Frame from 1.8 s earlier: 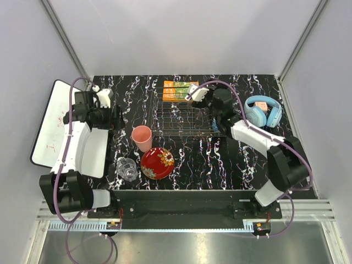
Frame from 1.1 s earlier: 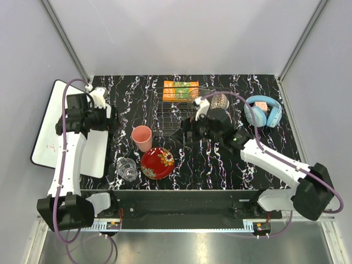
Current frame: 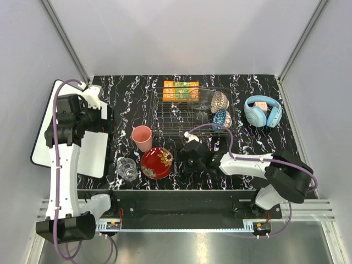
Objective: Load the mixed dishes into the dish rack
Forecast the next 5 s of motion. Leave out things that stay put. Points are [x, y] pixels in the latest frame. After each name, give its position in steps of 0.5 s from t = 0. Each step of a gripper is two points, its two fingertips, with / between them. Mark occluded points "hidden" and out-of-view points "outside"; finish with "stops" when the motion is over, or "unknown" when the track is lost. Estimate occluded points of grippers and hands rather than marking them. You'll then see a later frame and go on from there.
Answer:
red floral plate: [157, 163] [157, 163] [149, 166] [157, 160] [174, 137] [189, 112] [198, 105] [201, 103] stops
robot's left gripper: [95, 120]/[115, 123] [95, 121]/[116, 124] [96, 123]/[116, 126] [97, 126]/[117, 129] [98, 128]/[117, 131] stops
robot's right gripper: [170, 170]/[185, 168] [163, 163]/[174, 163] [165, 164]/[165, 164] [173, 156]/[173, 156] [186, 130]/[186, 130] [206, 95]/[206, 95] [204, 98]/[204, 98] [202, 99]/[202, 99] [203, 103]/[203, 103] [199, 103]/[199, 103] [199, 103]/[199, 103]

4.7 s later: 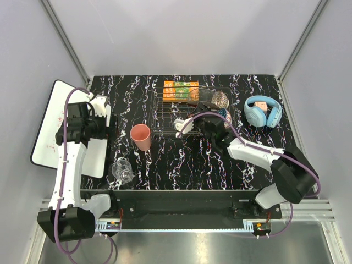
red floral plate: [202, 105] [202, 106] [201, 108] [201, 109] [203, 105] [203, 108] [202, 116] [201, 119] stops
robot's right gripper: [199, 103]/[199, 103] [199, 104]/[199, 104] [198, 105]/[198, 105] [198, 107]/[198, 107] [200, 101]/[200, 101] [201, 107]/[201, 107] [199, 114]/[199, 114] [199, 117]/[199, 116] [204, 120]/[209, 105] [212, 110]/[226, 97] [203, 112]/[223, 105]

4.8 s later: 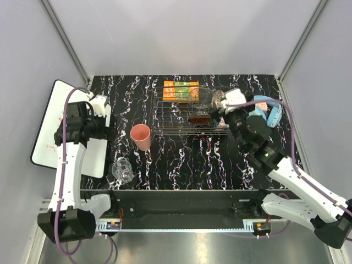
pink plastic cup: [141, 136] [141, 136] [141, 136] [141, 136] [140, 138] [136, 119] [141, 114] [141, 112] [141, 113] [141, 114] [144, 111]
robot's left gripper: [97, 129]/[117, 133] [108, 136]/[125, 141] [122, 129]/[138, 134] [129, 131]/[137, 134] [135, 135]/[135, 135] [130, 113]/[130, 114] [138, 108]/[138, 109] stops
robot's right gripper: [214, 101]/[237, 92] [201, 124]/[216, 120] [203, 127]/[218, 124] [203, 127]/[217, 124] [205, 127]/[219, 125] [186, 128]/[197, 126] [166, 124]/[175, 119] [161, 127]/[161, 127] [156, 120]/[154, 120] [150, 115]/[147, 115] [152, 116]/[150, 117]

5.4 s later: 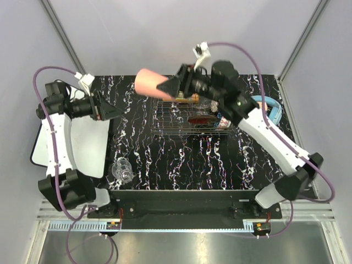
red floral plate: [202, 119] [202, 119] [202, 119] [202, 119] [204, 132] [208, 142] stops
pink plastic cup: [155, 85] [171, 91] [178, 97] [182, 99] [183, 99] [183, 111] [174, 122] [171, 128] [172, 129] [174, 127] [177, 125]
wire dish rack: [193, 111] [193, 111] [193, 111] [193, 111] [194, 123] [196, 132] stops
brown patterned bowl: [219, 101] hidden hidden hidden [223, 117] [225, 122] stops
blue and red patterned bowl: [223, 118] [223, 118] [223, 118] [223, 118] [224, 132] [228, 142] [228, 144] hidden hidden hidden [228, 144]
clear glass plate: [201, 98] [201, 98] [201, 98] [201, 98] [202, 110] [204, 118] stops
robot's left gripper: [116, 111]/[124, 112] [130, 112]/[144, 118] [142, 115]/[157, 120] [151, 122]/[157, 125] [151, 130]/[155, 133] [147, 140]/[159, 150] [126, 120]/[142, 128] [116, 121]/[132, 127] [115, 127]/[131, 132] [113, 131]/[129, 137] [109, 136]/[126, 143]
robot's right gripper: [159, 87]/[168, 85] [168, 89]/[181, 86] [174, 96]/[187, 92] [178, 98]/[190, 94] [179, 98]/[192, 94] [179, 108]/[191, 103] [168, 123]/[179, 116] [168, 128]/[178, 121] [166, 126]/[176, 119] [164, 126]/[178, 116] [170, 117]/[185, 106]

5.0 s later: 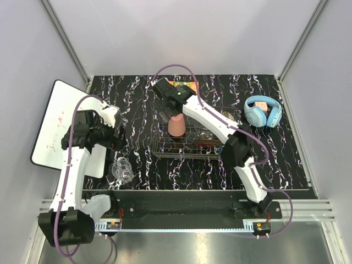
clear faceted tumbler: [123, 170] [123, 170] [123, 170] [125, 156] [134, 132] [144, 130] [146, 131] [146, 131] [146, 132] [150, 138] [165, 137]
robot's left gripper: [109, 136]/[126, 143] [105, 149]/[121, 159] [111, 158]/[122, 164] [120, 162]/[120, 162] [134, 121]/[135, 121] [143, 127]/[143, 127] [146, 129]/[146, 129] [146, 129]/[146, 129] [147, 130]/[147, 130] [136, 123]/[139, 130] [115, 136]/[129, 144]
robot's right gripper: [170, 117]/[185, 106] [175, 104]/[194, 95] [184, 128]/[200, 122] [181, 133]/[197, 127] [166, 141]/[174, 137] [164, 135]/[162, 133] [159, 135]/[157, 135] [154, 132]/[151, 133] [150, 132]/[148, 133] [151, 137]/[153, 138] [160, 132]/[171, 130]

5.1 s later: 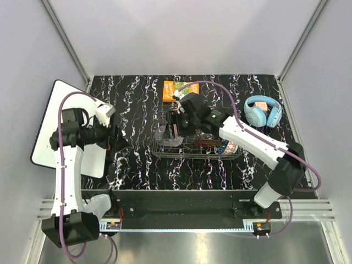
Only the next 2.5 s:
clear faceted tumbler: [169, 136] [175, 140] [177, 142] [175, 143] [172, 144] [172, 144]
robot's right gripper: [165, 137]/[177, 134] [171, 141]/[184, 138] [172, 144]/[185, 140] [171, 145]/[183, 140] [165, 148]/[180, 140] [165, 147]/[181, 138]

